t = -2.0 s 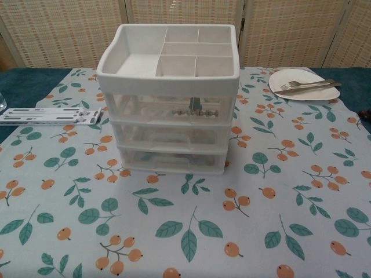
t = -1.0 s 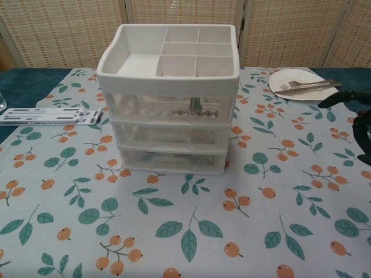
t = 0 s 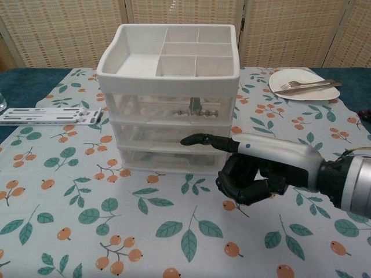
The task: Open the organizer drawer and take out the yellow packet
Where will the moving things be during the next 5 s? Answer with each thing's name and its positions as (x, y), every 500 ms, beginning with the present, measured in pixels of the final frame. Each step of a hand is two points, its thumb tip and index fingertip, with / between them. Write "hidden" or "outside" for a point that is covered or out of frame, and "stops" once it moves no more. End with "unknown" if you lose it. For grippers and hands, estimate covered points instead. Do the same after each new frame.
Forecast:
clear plastic drawer: (171, 107) (171, 107) (171, 107) (171, 107) (167, 108) (165, 110) stops
robot hand: (220, 175)/(181, 142) (220, 156)/(188, 120) (197, 150)/(168, 116) (179, 148)/(154, 116) (170, 149)/(145, 118) (168, 156)/(141, 124) (171, 167)/(142, 130) (170, 195)/(150, 131) (200, 204)/(165, 136) (249, 110)/(198, 79) (241, 80)/(190, 74)

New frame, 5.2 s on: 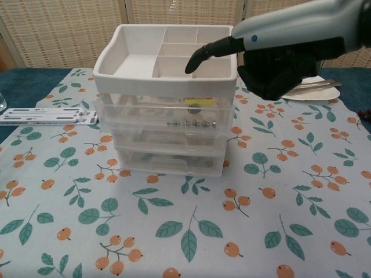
clear plastic drawer: (165, 113) (165, 113) (165, 114) (163, 119) (161, 129) (159, 138) (158, 141) stops
yellow packet: (199, 101) (199, 101) (200, 101) (200, 106) (200, 116) (199, 127) (198, 130) stops
robot hand: (238, 68)/(187, 72) (223, 81)/(182, 91) (216, 97)/(182, 110) (217, 110)/(181, 122) (221, 123)/(181, 137) (227, 138)/(181, 152) (226, 125)/(177, 140) (220, 99)/(180, 117) (217, 95)/(189, 115) (214, 106)/(198, 126) (215, 109)/(207, 130)

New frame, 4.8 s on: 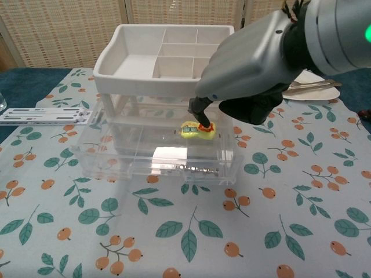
yellow packet: (198, 130) (195, 133) (195, 131) (195, 131) (187, 142) (183, 147) (180, 148) (164, 146) (150, 143) stops
robot hand: (220, 105)/(208, 126) (208, 115)/(207, 136) (190, 104)/(180, 124) (217, 103)/(212, 121) (197, 115)/(198, 134) (182, 111)/(176, 131) (212, 128)/(204, 149) (191, 131)/(186, 150) (166, 125)/(161, 144) (140, 99)/(131, 121) (130, 79)/(110, 94)

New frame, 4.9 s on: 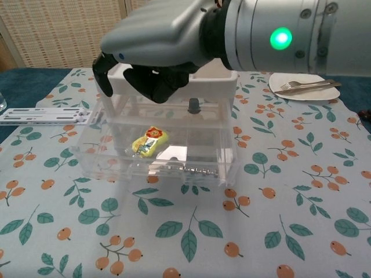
yellow packet: (150, 142) (150, 142) (150, 142) (150, 142) (150, 142) (154, 144) (151, 141) (154, 97) (223, 36) (271, 86) (288, 133)
robot hand: (124, 72)/(110, 95) (152, 106)/(110, 90) (176, 133)/(118, 100) (184, 146)/(132, 126) (175, 149)/(137, 135) (172, 150)/(146, 138) (166, 145)/(144, 133) (172, 105)/(148, 86) (238, 49)/(220, 24) (283, 96)/(267, 76) (299, 141)/(284, 124)

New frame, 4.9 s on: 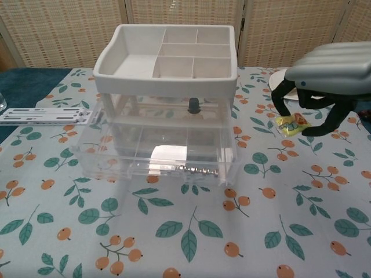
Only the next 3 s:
yellow packet: (292, 125) (274, 165) (265, 196) (263, 203) stops
robot hand: (303, 133)/(288, 116) (285, 173)/(270, 157) (279, 185)/(241, 152) (316, 129)/(287, 107) outside outside outside

